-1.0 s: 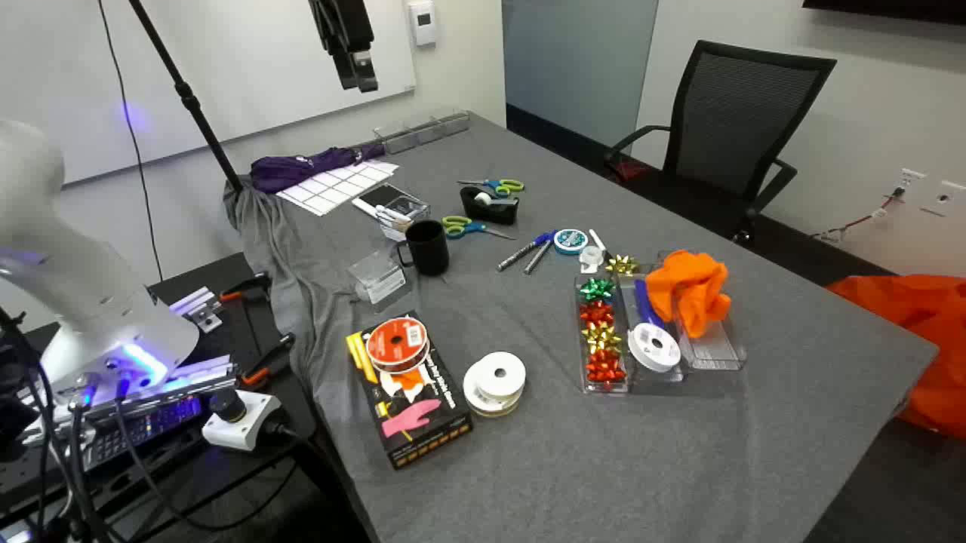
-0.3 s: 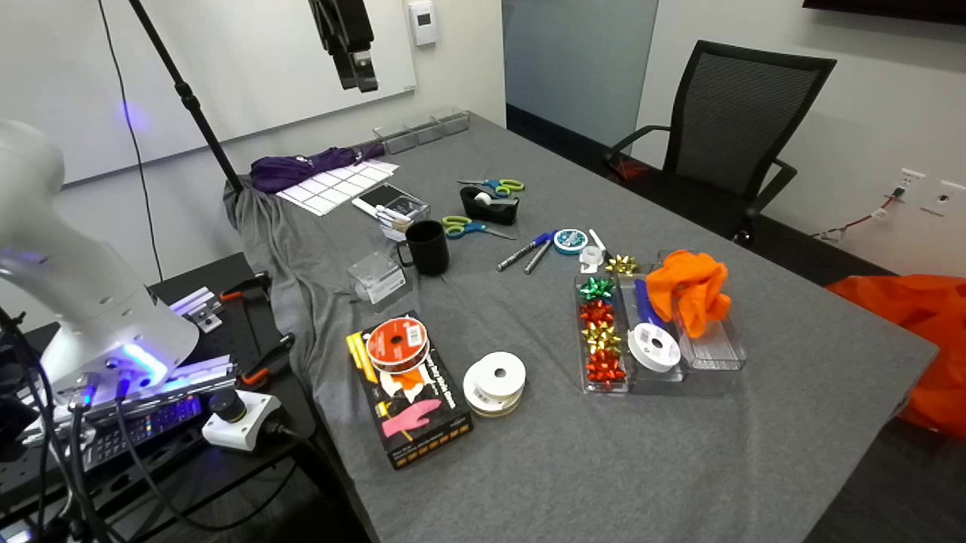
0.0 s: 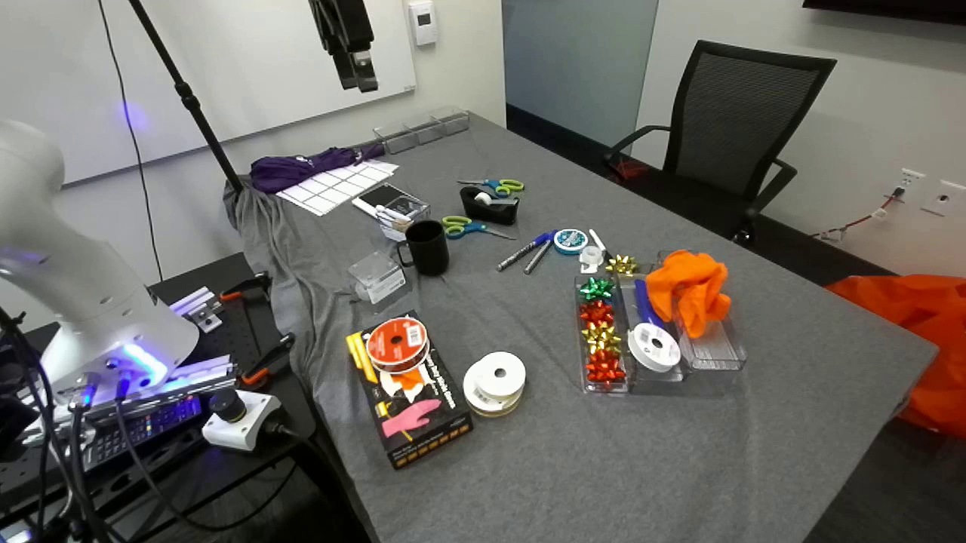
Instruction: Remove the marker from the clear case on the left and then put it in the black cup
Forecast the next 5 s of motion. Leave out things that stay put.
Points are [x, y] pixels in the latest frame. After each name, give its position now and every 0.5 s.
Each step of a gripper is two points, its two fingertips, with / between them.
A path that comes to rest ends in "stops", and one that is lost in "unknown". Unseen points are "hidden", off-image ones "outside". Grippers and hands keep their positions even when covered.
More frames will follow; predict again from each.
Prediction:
gripper: [371, 86]/[353, 85] [377, 102]/[367, 97] [388, 131]/[381, 112] [384, 144]/[383, 120] [384, 143]/[383, 120] [374, 159]/[378, 139] [389, 190]/[393, 171] [396, 210]/[399, 190] [394, 210]/[395, 194] [394, 213]/[395, 207] [397, 217]/[397, 213]

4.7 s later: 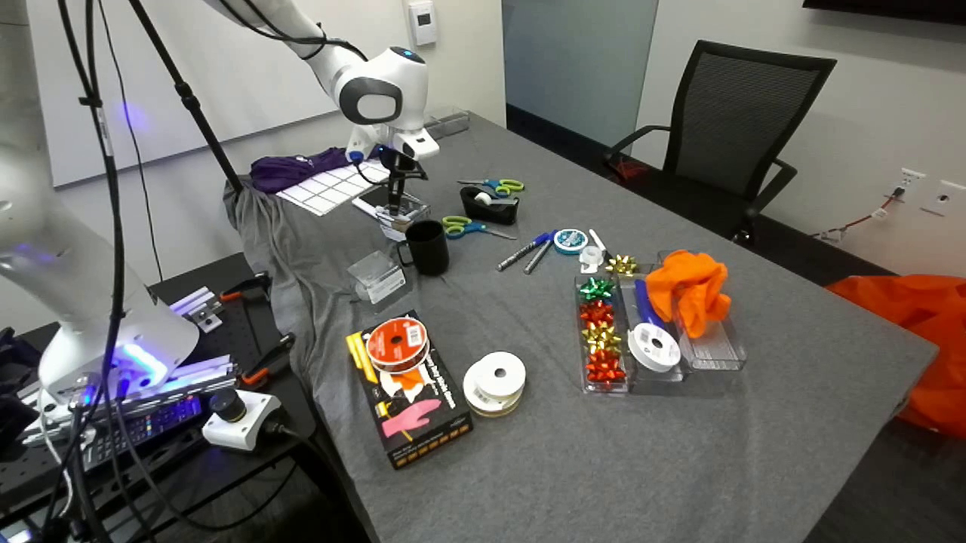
white marker with purple cap: [395, 217] [395, 217] [395, 217] [395, 216] [393, 206] [384, 185] [379, 178] [390, 188] [398, 211] [405, 226] [409, 229]
gripper: [395, 215]/[396, 211] [397, 219]/[398, 213] [397, 219]/[397, 212] [397, 218]/[397, 214] [392, 210]/[392, 206] [383, 187]/[384, 184] [368, 167]/[370, 164] [382, 184]/[385, 181] [389, 213]/[392, 209] [405, 230]/[408, 226] [409, 233]/[412, 229]

